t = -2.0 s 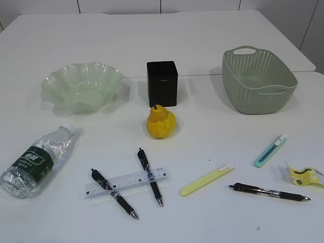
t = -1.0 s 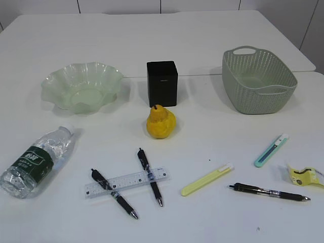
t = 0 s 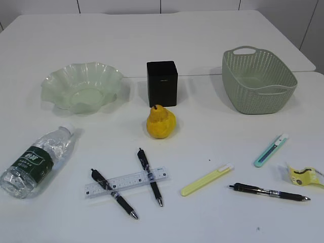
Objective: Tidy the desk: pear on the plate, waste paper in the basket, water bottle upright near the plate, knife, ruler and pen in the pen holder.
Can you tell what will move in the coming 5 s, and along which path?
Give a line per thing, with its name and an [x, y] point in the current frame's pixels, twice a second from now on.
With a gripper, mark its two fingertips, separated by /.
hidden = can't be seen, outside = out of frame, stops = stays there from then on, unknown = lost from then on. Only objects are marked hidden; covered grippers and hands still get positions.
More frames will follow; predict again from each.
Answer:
robot's left gripper: outside outside outside outside outside outside outside [16, 53]/[38, 53] [87, 57]/[112, 60] [114, 80]/[137, 82] [126, 92]/[147, 92]

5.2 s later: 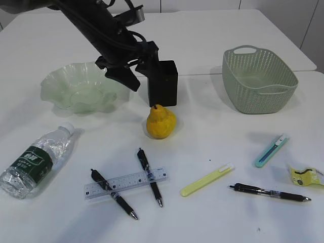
yellow pear: [161, 123] [161, 123] [161, 123] [161, 123] [161, 123] [161, 123] [161, 123] [161, 122] [160, 122] [159, 112] [158, 93]
robot's left gripper: [139, 86]/[160, 83] [147, 78]/[167, 74] [145, 99]/[164, 100] [147, 105]/[165, 109] [149, 107]/[166, 110] [151, 108]/[168, 111] [152, 112]/[168, 115] [150, 113]/[161, 115] [151, 113]/[159, 114] [150, 107]/[158, 109] [148, 83]/[156, 84]

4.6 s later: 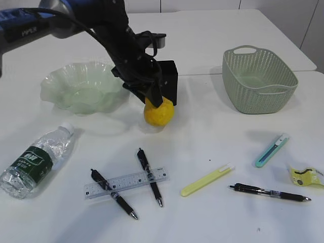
yellow pear: [158, 110] [157, 89] [135, 70] [103, 57] [71, 59] [67, 70] [74, 80] [77, 89] [77, 91] stops
robot's left gripper: [150, 101]/[157, 103] [147, 78]/[155, 79] [124, 57]/[133, 59] [94, 46]/[103, 48] [49, 41]/[59, 42] [56, 62]/[65, 63] [65, 72]/[73, 73] [68, 82]/[76, 84] [68, 82]/[77, 84] stops

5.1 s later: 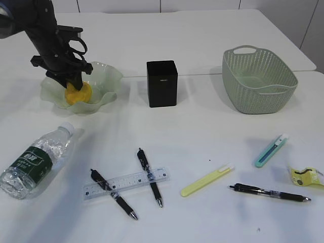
robot's left gripper: [69, 85]/[77, 86] [68, 84]/[78, 86] [66, 84]/[80, 86] [67, 83]/[85, 85] [60, 70]/[80, 73] [46, 51]/[68, 54] [28, 16]/[50, 18] outside outside outside outside

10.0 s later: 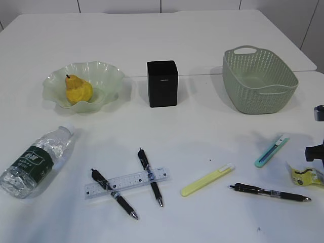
yellow and white waste paper: [311, 177] [311, 177] [310, 177] [311, 177] [312, 178] [314, 179] [314, 180] [309, 171] [301, 146] [294, 90] [293, 65]
robot's right gripper: outside outside outside outside outside outside outside outside outside [317, 80]/[318, 80] [306, 48]/[307, 48]

